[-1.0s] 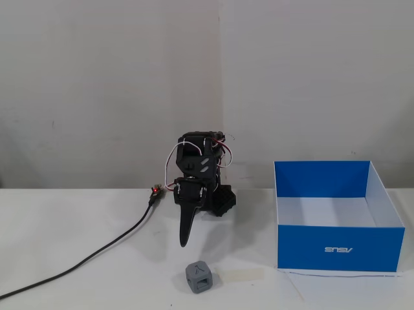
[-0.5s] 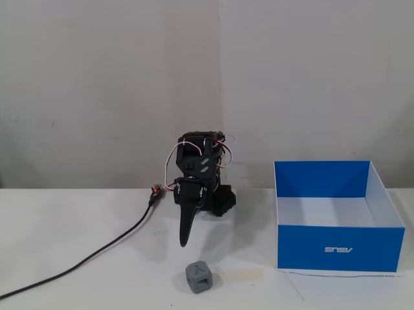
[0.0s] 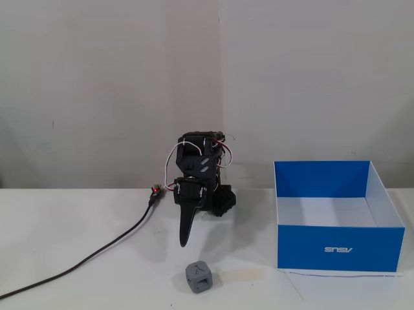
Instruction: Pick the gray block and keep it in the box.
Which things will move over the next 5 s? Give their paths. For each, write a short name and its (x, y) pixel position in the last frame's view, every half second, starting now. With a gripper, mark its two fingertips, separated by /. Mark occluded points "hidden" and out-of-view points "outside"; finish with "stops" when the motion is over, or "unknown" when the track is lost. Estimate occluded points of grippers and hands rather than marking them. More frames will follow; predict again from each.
gray block: (199, 277) (199, 277) (199, 277) (199, 277) (199, 277) (199, 277) (199, 277) (199, 277) (195, 272) (195, 262) (227, 229)
gripper: (187, 248)/(187, 248) (187, 248)/(187, 248) (189, 248)/(189, 248) (190, 248)/(190, 248) (194, 242)/(194, 242) (198, 247)/(200, 251) (200, 253)/(204, 265) (197, 261)/(203, 277) (198, 270)/(201, 281) (197, 262)/(201, 272) (225, 235)/(232, 240)

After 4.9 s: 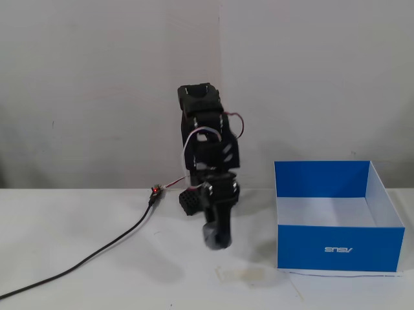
gray block: (217, 236) (267, 202) (299, 189) (316, 192) hidden hidden hidden hidden hidden hidden hidden
gripper: (217, 240)/(223, 246) (264, 211)/(275, 212) (295, 196)/(309, 195) (308, 195)/(323, 194) (312, 196)/(331, 195) (266, 209)/(267, 209) (197, 226)/(197, 226) (187, 237)/(187, 237) (183, 239)/(183, 239) (185, 246)/(185, 246) (185, 246)/(185, 246)

